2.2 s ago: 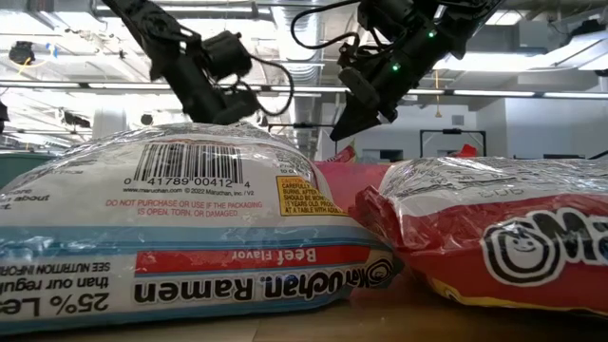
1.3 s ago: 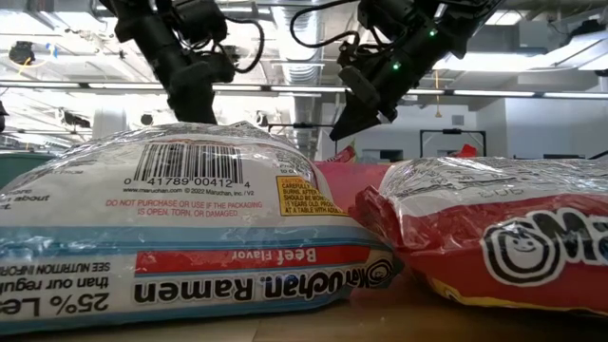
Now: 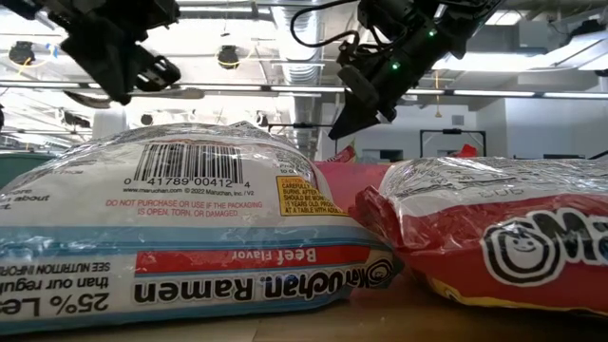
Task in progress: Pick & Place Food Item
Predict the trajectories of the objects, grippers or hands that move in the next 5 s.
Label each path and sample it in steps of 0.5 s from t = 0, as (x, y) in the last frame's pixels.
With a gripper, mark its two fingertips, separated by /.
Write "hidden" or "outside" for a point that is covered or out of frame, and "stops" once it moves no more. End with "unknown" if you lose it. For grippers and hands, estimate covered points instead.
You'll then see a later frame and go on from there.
silver metal spoon: (132, 97) (144, 71) (128, 96) (113, 118) (110, 131) (108, 138) hidden hidden hidden hidden hidden
robot's left gripper: (125, 102)/(124, 102) (134, 81)/(132, 80) (107, 135)/(105, 134) (101, 132)/(98, 131) (94, 159)/(92, 158) (94, 165)/(91, 165) (93, 186)/(90, 186) (99, 185)/(88, 184) (101, 183)/(90, 182) (140, 138)/(131, 137) outside

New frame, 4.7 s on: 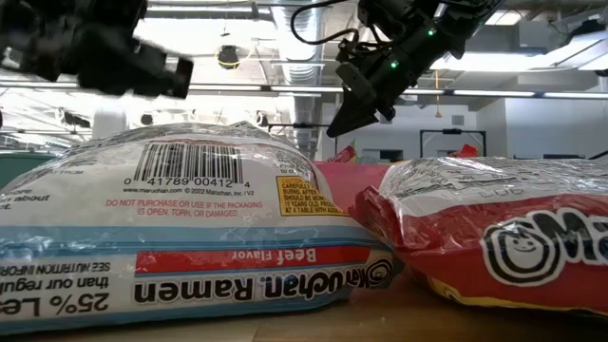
robot's left gripper: (173, 81)/(165, 79) outside (235, 33)/(234, 29) (236, 95)/(236, 91) stops
robot's right gripper: (328, 135)/(328, 135) (327, 133)/(327, 133) (326, 132)/(326, 132) (326, 132)/(326, 132) (324, 130)/(324, 130) (315, 111)/(315, 111) (302, 69)/(302, 69) (306, 49)/(306, 49) (350, 82)/(350, 82) (433, 109)/(434, 109) (481, 115)/(481, 115)

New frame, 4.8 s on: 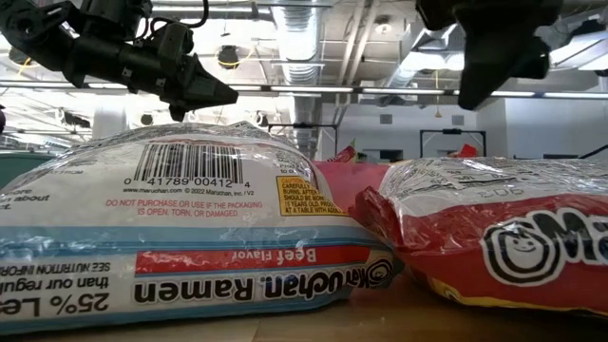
robot's right gripper: (466, 111)/(467, 111) (499, 148)/(499, 148) (532, 195)/(532, 195) (532, 195)/(532, 195) (526, 195)/(526, 195) (554, 194)/(554, 194) (554, 210)/(554, 210) (556, 214)/(556, 214) (550, 213)/(551, 213) (564, 217)/(565, 217) (531, 212)/(548, 215)

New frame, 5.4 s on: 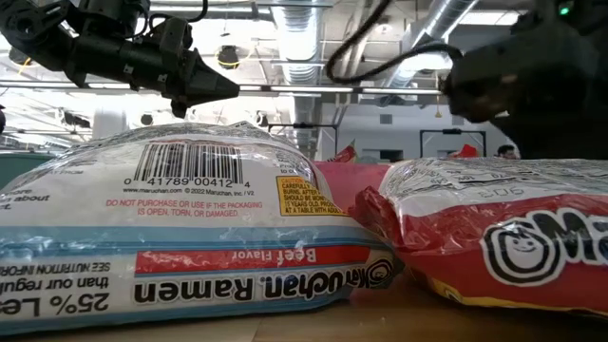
silver metal spoon: hidden hidden hidden hidden hidden hidden hidden hidden (426, 96) (394, 80) (365, 78)
robot's left gripper: (238, 92)/(238, 89) (239, 85)/(240, 82) (239, 85)/(240, 82) (239, 85)/(240, 82) (239, 85)/(240, 82) (239, 86)/(240, 83) (239, 85)/(240, 82) (240, 82)/(240, 78) (240, 80)/(240, 76) (240, 79)/(241, 75) (240, 72)/(240, 68)
robot's right gripper: (546, 237)/(560, 239) (559, 265)/(573, 264) (561, 265)/(572, 264) (566, 264)/(567, 264) (569, 262)/(570, 262) (558, 222)/(558, 222) (507, 186)/(508, 186) (436, 127)/(436, 127) (401, 67)/(402, 67) (379, 61)/(379, 61) (370, 79)/(371, 79)

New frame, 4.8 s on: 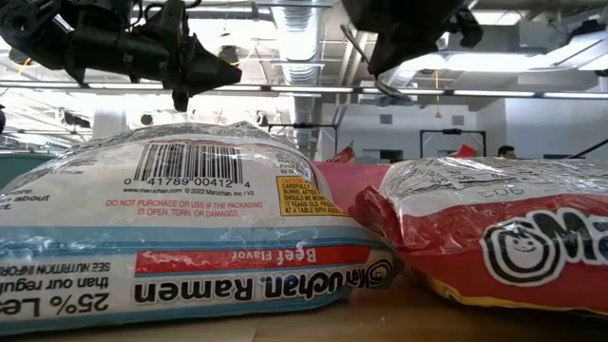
silver metal spoon: (375, 71) (350, 87) (296, 81) (294, 90) (292, 100) (289, 107) (284, 108) (285, 114) (287, 117) (289, 121) (289, 123)
robot's left gripper: (240, 77)/(240, 73) (240, 72)/(240, 68) (236, 93)/(237, 91) (233, 105)/(233, 104) (234, 102)/(234, 100) (231, 102)/(233, 99) (229, 103)/(231, 98) (248, 119)/(250, 114) (279, 114)/(281, 109) (270, 125)/(277, 114) (277, 125)/(285, 113)
robot's right gripper: (373, 72)/(373, 72) (344, 86)/(344, 86) (296, 83)/(296, 83) (283, 97)/(284, 98) (286, 115)/(286, 115) (289, 102)/(289, 102) (288, 96)/(289, 96) (289, 101)/(289, 102) (291, 107)/(291, 107) (293, 113)/(293, 113) (293, 113)/(293, 113)

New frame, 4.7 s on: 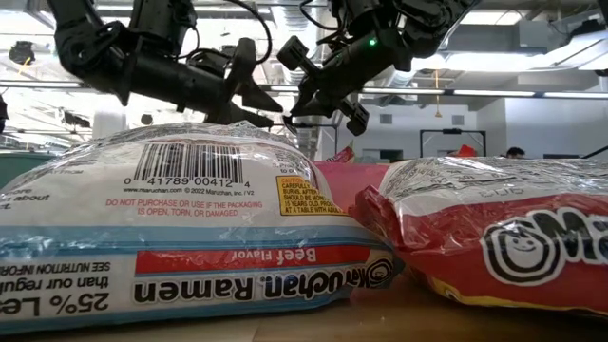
robot's left gripper: (273, 121)/(281, 108) (276, 126)/(285, 114) (282, 130)/(291, 119) (282, 128)/(290, 121) (282, 131)/(287, 126) (281, 131)/(284, 129) (281, 131)/(284, 129) (283, 129)/(283, 128) (282, 133)/(282, 133) stops

